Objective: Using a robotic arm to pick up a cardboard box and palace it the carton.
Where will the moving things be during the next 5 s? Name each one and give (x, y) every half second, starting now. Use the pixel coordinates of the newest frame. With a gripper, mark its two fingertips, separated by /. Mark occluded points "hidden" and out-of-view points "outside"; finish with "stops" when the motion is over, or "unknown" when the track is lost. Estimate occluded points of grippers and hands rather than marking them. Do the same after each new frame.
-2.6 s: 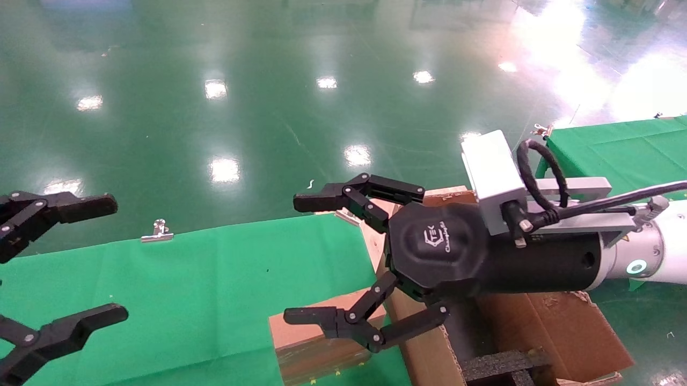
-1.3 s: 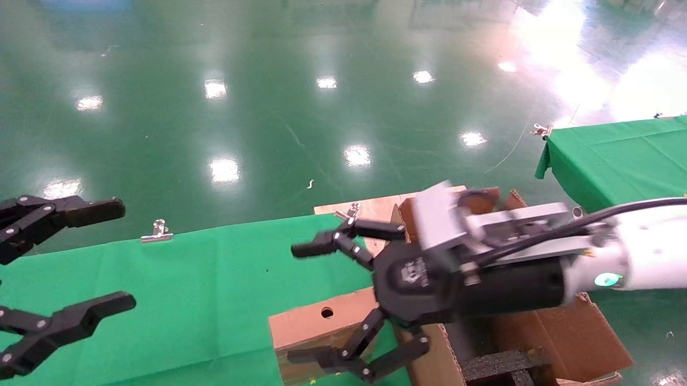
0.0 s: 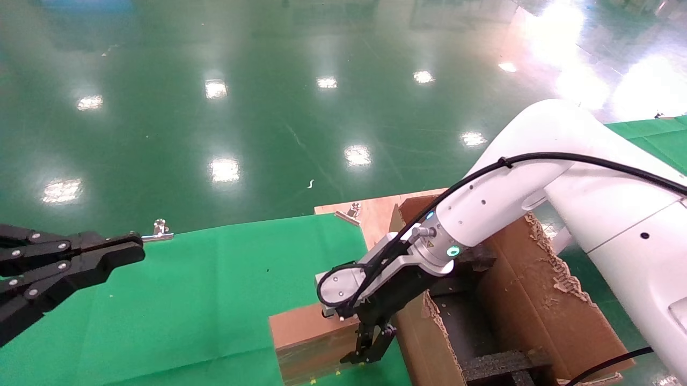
small brown cardboard box: (325, 338) (325, 338) (325, 339) (322, 299) (335, 246) (415, 258) (496, 270) (544, 277) stops
robot's left gripper: (55, 272)/(54, 264) (55, 278)/(53, 258) (48, 301)/(42, 241) (33, 325)/(26, 229) (26, 333)/(20, 225) stops
robot's right gripper: (344, 348)/(328, 300) (343, 348)/(328, 304) (338, 342)/(328, 310) (329, 316)/(326, 301) (344, 211)/(342, 199) (427, 167)/(427, 155) (539, 223)/(541, 212) (561, 266)/(563, 255) (556, 262)/(561, 253) (546, 263)/(553, 259) (551, 261)/(560, 258)

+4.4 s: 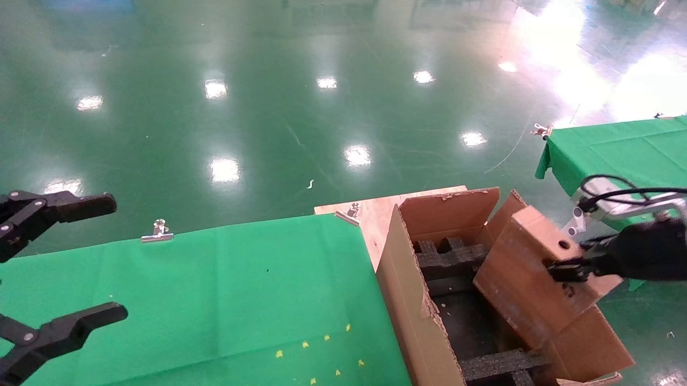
small brown cardboard box: (545, 276) (548, 276) (543, 277) (534, 286) (525, 289) (520, 292) (516, 299) (513, 308) (511, 310) (507, 312) (498, 314)
robot's right gripper: (548, 262)/(555, 257) (549, 262)/(558, 259) (547, 262)/(557, 260) (536, 273)/(545, 271) (528, 275)/(537, 273) (524, 272)/(532, 270) (517, 294)/(524, 292) (509, 309)/(515, 307) (508, 310)/(514, 308) (512, 298)/(527, 293) (481, 234)/(509, 223)

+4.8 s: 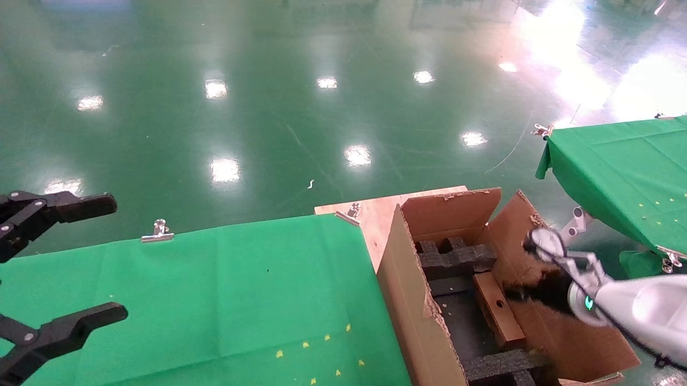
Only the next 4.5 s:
robot's right gripper: (503, 268)/(526, 261) (437, 179)/(469, 161) (391, 159)/(424, 129) (420, 135)/(457, 111) (435, 158)/(469, 141) (386, 210)/(415, 188) (313, 257)/(332, 209) (296, 315)/(299, 214) (295, 308)/(300, 214) (295, 303)/(301, 213)

